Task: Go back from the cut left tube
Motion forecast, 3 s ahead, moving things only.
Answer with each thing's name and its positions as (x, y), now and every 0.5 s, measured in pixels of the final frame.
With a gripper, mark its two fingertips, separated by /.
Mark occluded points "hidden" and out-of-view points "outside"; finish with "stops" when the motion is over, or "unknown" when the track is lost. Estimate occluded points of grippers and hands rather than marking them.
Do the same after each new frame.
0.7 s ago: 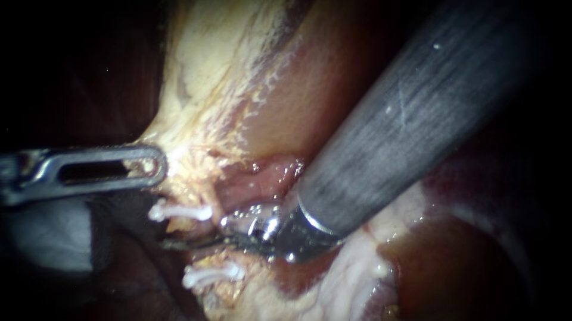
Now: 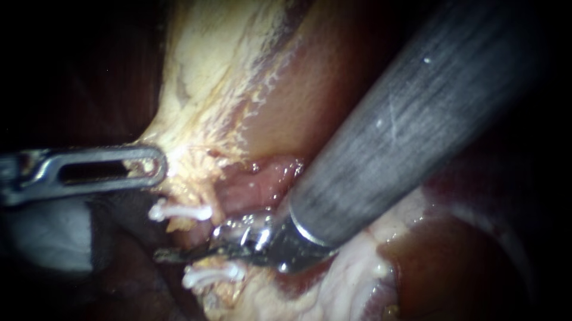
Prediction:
pale yellow gallbladder: (214, 91) (214, 91) (214, 91) (214, 91) (219, 92) (241, 98) (259, 100)
left gripper: (166, 164)/(163, 171) (166, 164)/(163, 171) (166, 163)/(162, 170) (166, 162)/(162, 170) (174, 166)/(171, 173) (210, 178)/(205, 186) (238, 178)/(233, 186)
right gripper (scissors): (155, 253)/(156, 258) (163, 238)/(155, 275) (199, 247)/(202, 293) (263, 241)/(281, 297) (351, 179)/(366, 240) (357, 168)/(372, 231) (353, 164)/(366, 226)

